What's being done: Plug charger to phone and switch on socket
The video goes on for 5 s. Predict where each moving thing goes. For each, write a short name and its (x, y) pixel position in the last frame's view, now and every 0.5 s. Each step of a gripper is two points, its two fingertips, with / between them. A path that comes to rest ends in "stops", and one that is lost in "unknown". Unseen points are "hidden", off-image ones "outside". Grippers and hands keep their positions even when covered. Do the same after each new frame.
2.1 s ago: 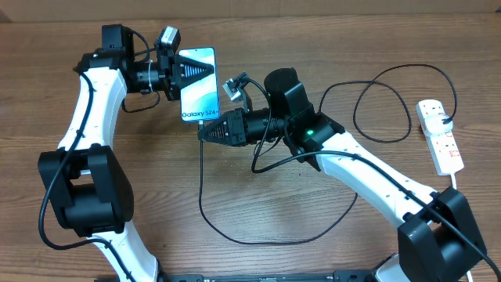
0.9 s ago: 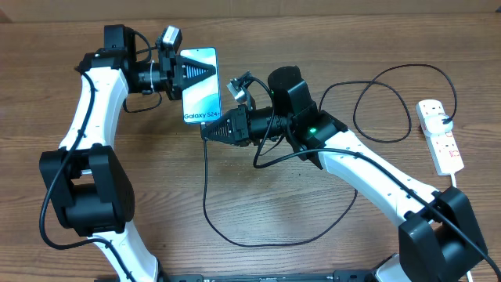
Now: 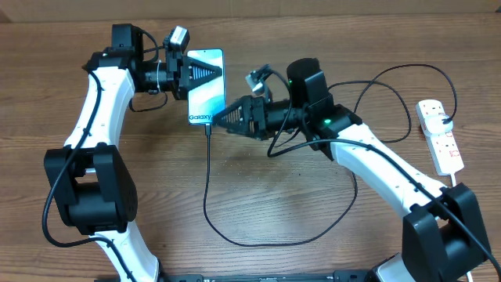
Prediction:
Galaxy smartphone with blue screen: (206, 86) (205, 86) (206, 85) (207, 86) (210, 89) (217, 92) (225, 95) (233, 103) (245, 120) (250, 135) (237, 138)
black charger cable: (334, 145) (334, 145) (334, 145) (335, 145) (335, 145) (336, 146) (337, 147) (338, 148) (341, 151) stops
robot's left gripper: (219, 72)/(219, 72) (219, 72)/(219, 72) (219, 72)/(219, 72) (222, 74)/(222, 74) (220, 74)/(220, 73) (230, 78)/(230, 78) (242, 84)/(242, 84) (242, 94)/(246, 82) (200, 102)/(215, 87) (150, 128)/(171, 115) (142, 135)/(167, 123)
robot's right gripper: (213, 125)/(225, 129) (202, 139)/(206, 138) (205, 136)/(205, 136) (207, 136)/(207, 136) (205, 132)/(209, 132) (221, 99)/(233, 103) (225, 108)/(232, 111) (230, 112)/(230, 112) (252, 137)/(252, 137) (242, 150)/(242, 150) (214, 157)/(219, 158)

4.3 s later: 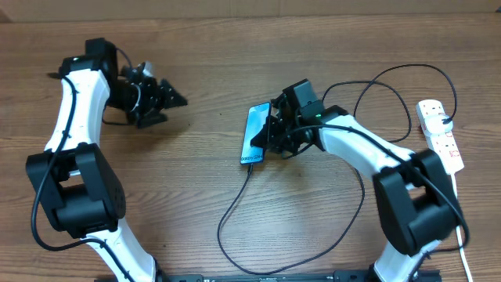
Galaxy smartphone with blue screen: (256, 133) (242, 137) (228, 140) (214, 143) stops
robot's left gripper: (165, 119)/(183, 105) (144, 133)/(167, 121) (143, 135)/(167, 123) (140, 136)/(169, 122) (138, 129)/(170, 114) stops
robot's right gripper: (253, 144)/(253, 144) (219, 156)/(220, 157) (210, 152)/(220, 154) (208, 144)/(231, 148) (259, 146)/(292, 155) (364, 135)/(401, 152) (447, 132)/(475, 162) (470, 131)/(498, 161) (454, 135)/(481, 162) stops

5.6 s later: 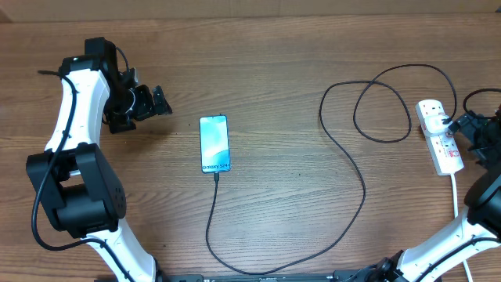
robot's left gripper: (137, 127)/(169, 112) (137, 127)/(169, 112) (137, 127)/(169, 112) (137, 127)/(169, 112) (137, 127)/(169, 112) (135, 124)/(167, 109) (83, 98)/(131, 86) (135, 93)/(177, 95) (152, 153)/(189, 154) (151, 173)/(187, 172) (138, 167)/(178, 167)
robot's right gripper: (451, 135)/(478, 162) (446, 137)/(474, 164) (446, 134)/(475, 162) (415, 111)/(445, 136) (415, 101)/(445, 124) stops

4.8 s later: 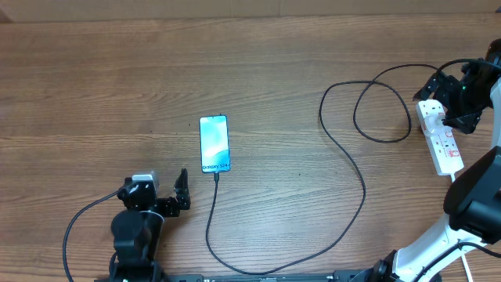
robot's left gripper: (145, 173)/(182, 172) (134, 165)/(176, 166) stops
robot's right gripper: (416, 99)/(446, 122) (416, 99)/(446, 122) (416, 99)/(446, 122) (416, 99)/(446, 122) (423, 70)/(462, 91) (380, 73)/(423, 83) (336, 109)/(370, 113) (323, 154)/(353, 154) (325, 171)/(354, 168) (327, 175)/(357, 170) (326, 175)/(357, 163)

